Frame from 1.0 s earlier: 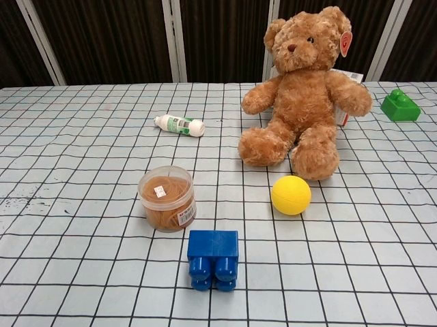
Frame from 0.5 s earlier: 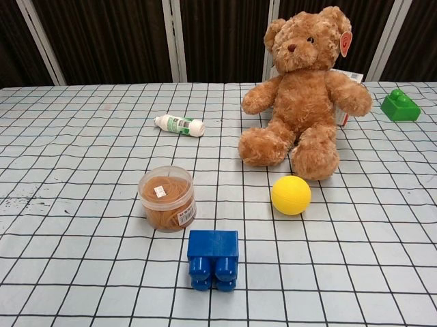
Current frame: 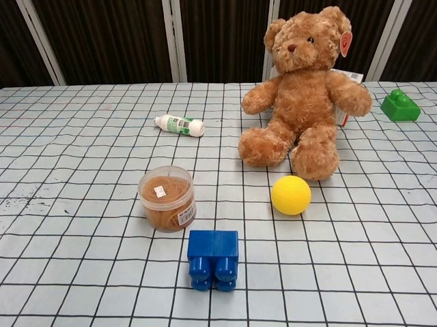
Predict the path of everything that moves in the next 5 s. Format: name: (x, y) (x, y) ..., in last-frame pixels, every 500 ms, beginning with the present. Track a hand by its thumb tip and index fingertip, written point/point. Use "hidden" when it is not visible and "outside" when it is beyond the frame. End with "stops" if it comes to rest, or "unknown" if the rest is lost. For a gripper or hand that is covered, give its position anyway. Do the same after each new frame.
black robot hand with orange thumb tip: outside outside outside (358, 109)/(371, 88) (334, 107)/(351, 85) (332, 102)/(346, 84) (330, 99)/(344, 83) (332, 106)/(348, 93) (332, 108)/(350, 96) (329, 100)/(346, 88) (330, 106)/(348, 94)

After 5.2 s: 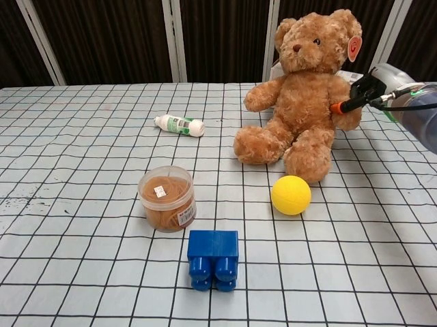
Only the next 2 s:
black robot hand with orange thumb tip: (331, 108)/(349, 97) (330, 95)/(347, 84) (329, 95)/(346, 83) (339, 108)/(345, 100) (376, 102)/(377, 88)

